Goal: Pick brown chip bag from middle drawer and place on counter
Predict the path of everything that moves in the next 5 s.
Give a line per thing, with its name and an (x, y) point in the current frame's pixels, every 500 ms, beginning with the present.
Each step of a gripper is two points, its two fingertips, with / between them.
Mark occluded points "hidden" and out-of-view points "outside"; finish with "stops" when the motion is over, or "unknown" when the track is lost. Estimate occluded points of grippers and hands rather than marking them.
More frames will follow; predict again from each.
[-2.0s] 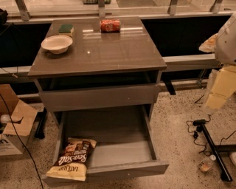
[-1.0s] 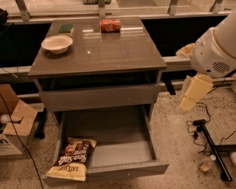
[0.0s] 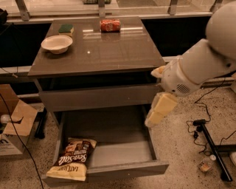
robot gripper: (148, 125)/(152, 73) (131, 134)/(137, 87) (124, 137)/(131, 95) (115, 143)/(123, 103) (99, 151)/(108, 114) (93, 154)/(103, 118) (87, 157)/(97, 122) (77, 163)/(87, 130) (76, 168)/(85, 138) (75, 170)/(83, 144) (72, 171)/(79, 148)

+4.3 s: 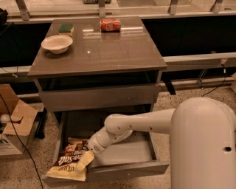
brown chip bag: (72, 160) (70, 160) (69, 159) (67, 159) (66, 157) (66, 148) (72, 135) (81, 119) (91, 94) (100, 62) (103, 52)
robot gripper: (76, 170)/(85, 142) (73, 171)/(80, 147) (69, 171)/(76, 151) (67, 167)/(71, 155) (65, 155)/(66, 151) (66, 146)/(68, 143) (73, 134)/(75, 130) (84, 118)/(85, 113) (96, 93)/(98, 88) (106, 59)/(108, 53) (109, 48)/(110, 41)

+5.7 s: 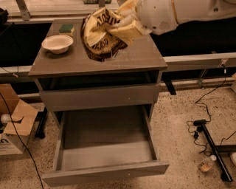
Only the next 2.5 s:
brown chip bag: (105, 34) (105, 28) (108, 32) (115, 34) (118, 34) (118, 41)
robot gripper: (109, 28)/(111, 22) (107, 22)/(108, 16) (109, 27)/(110, 22) (115, 29)/(116, 24) (119, 29)/(119, 24) (118, 37)/(120, 16)

